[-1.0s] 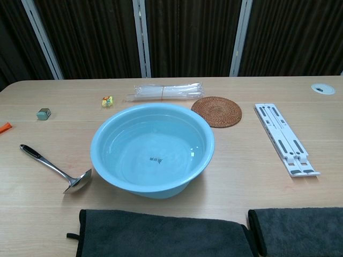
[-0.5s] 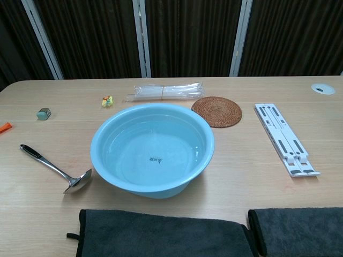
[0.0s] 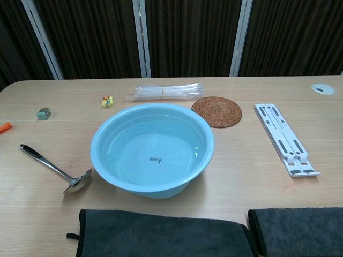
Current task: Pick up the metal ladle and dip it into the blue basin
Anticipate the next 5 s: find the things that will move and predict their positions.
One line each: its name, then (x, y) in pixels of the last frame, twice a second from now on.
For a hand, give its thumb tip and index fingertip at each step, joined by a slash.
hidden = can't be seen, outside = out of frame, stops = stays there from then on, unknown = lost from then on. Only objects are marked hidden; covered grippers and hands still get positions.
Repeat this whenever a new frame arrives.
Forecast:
metal ladle with black handle: (59, 170) (59, 170) (61, 170) (61, 170) (61, 170) (61, 170) (61, 170) (60, 169) (56, 168) (46, 179) (47, 186)
five-fingered robot hand: outside (13, 155)/(23, 145) (50, 167)/(59, 153) (50, 171)/(57, 158) (39, 165)/(46, 155) (40, 163)/(45, 155) (46, 167)/(50, 159) (44, 165)/(46, 160) (28, 160)/(29, 154) (7, 161)/(8, 154) (1, 161)/(1, 154)

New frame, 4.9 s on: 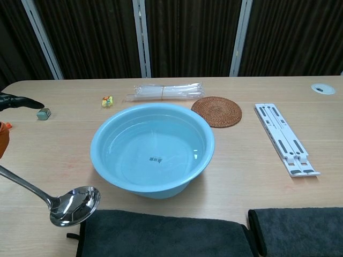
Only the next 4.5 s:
metal ladle with black handle: (46, 192) (51, 162) (66, 132) (72, 118) (94, 116) (118, 126) (124, 133) (125, 136) (121, 129) (118, 126)
five-fingered robot hand: (0, 167)/(0, 160) (3, 136)/(4, 130) (31, 115)/(32, 111) (44, 103)/(46, 99) (69, 98)/(71, 94) (95, 105)/(97, 101) (102, 116)/(104, 112) (103, 115)/(105, 112) (98, 105)/(100, 102) (94, 101)/(96, 98)

